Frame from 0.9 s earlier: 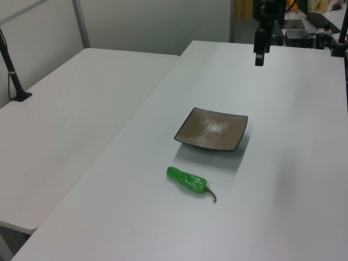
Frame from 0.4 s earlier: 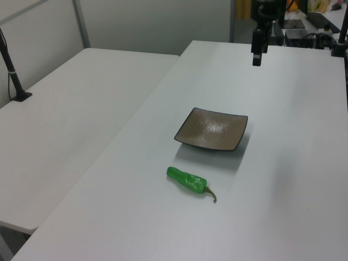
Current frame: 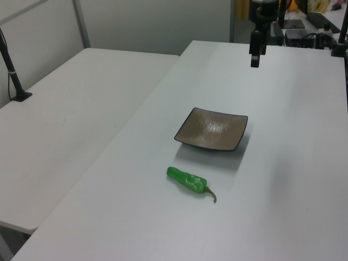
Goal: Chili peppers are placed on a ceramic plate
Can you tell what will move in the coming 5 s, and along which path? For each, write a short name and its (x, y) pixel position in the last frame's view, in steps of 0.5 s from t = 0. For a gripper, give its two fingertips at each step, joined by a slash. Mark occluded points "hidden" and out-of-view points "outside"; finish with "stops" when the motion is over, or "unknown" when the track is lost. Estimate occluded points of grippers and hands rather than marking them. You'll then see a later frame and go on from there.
green chili pepper: (189, 182) (189, 182) (189, 182) (189, 182) (189, 182) (189, 182) (189, 182) (189, 180) (185, 171) (197, 128) (219, 91)
black two-finger gripper: (254, 66)/(262, 54) (251, 66)/(259, 55) (235, 83)/(245, 71) (209, 120)/(221, 108) (195, 152)/(208, 138) (191, 176)/(202, 160) (192, 188)/(201, 172) (192, 187)/(198, 176) (188, 178)/(194, 169) (201, 135)/(207, 126) (224, 96)/(228, 88)

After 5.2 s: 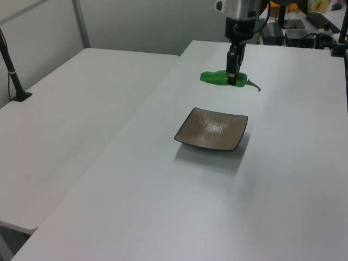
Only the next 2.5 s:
green chili pepper: (226, 79) (224, 94) (213, 111) (212, 128) stops
black two-finger gripper: (232, 84)/(235, 76) (228, 99)/(231, 91) (216, 116)/(220, 108) (213, 116)/(220, 106) (225, 86)/(233, 77) (244, 54)/(253, 46)

